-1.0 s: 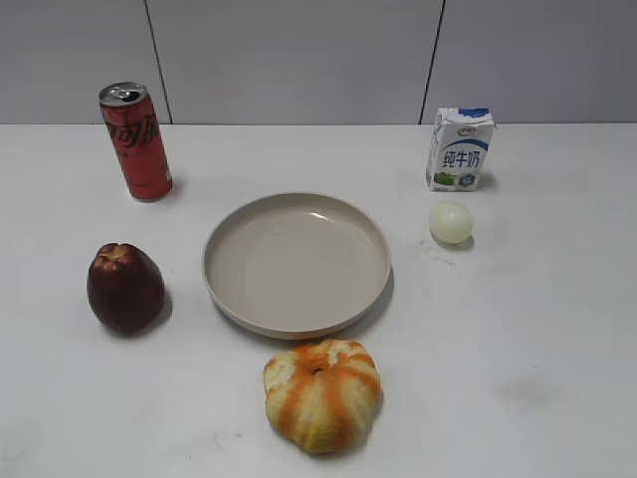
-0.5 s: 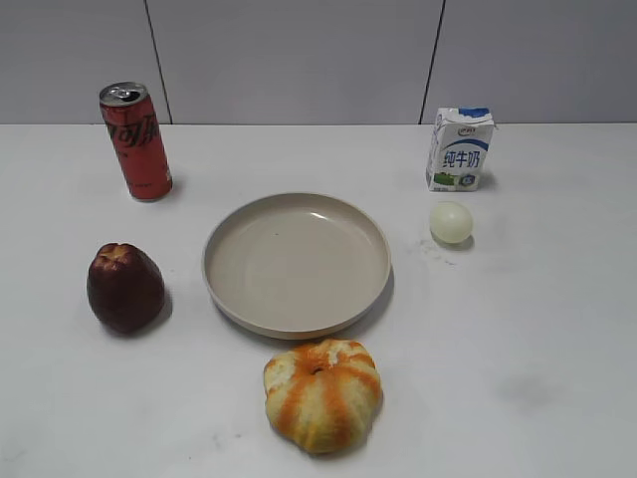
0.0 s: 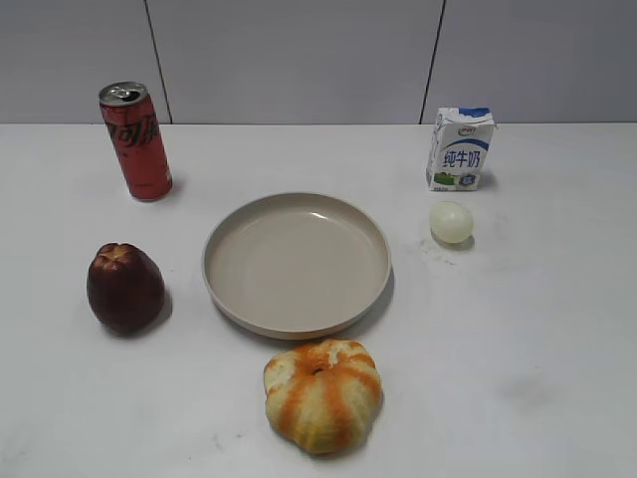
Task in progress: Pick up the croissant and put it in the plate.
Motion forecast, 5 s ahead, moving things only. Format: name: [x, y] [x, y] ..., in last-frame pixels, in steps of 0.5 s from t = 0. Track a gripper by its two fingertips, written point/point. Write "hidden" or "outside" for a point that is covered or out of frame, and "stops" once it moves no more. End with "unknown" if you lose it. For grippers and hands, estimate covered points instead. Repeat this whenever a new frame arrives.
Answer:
round orange-striped croissant: [322, 395] [322, 395] [322, 395] [322, 395] [305, 340] [268, 226] [299, 260] [305, 271] stops
robot's right gripper: outside [556, 329]/[564, 260] [385, 390]/[370, 322] [342, 433]/[325, 370] [341, 420]/[336, 403] [278, 255]/[279, 238] [300, 279]/[303, 260] [316, 231]/[334, 186] [539, 151]/[591, 138] outside outside

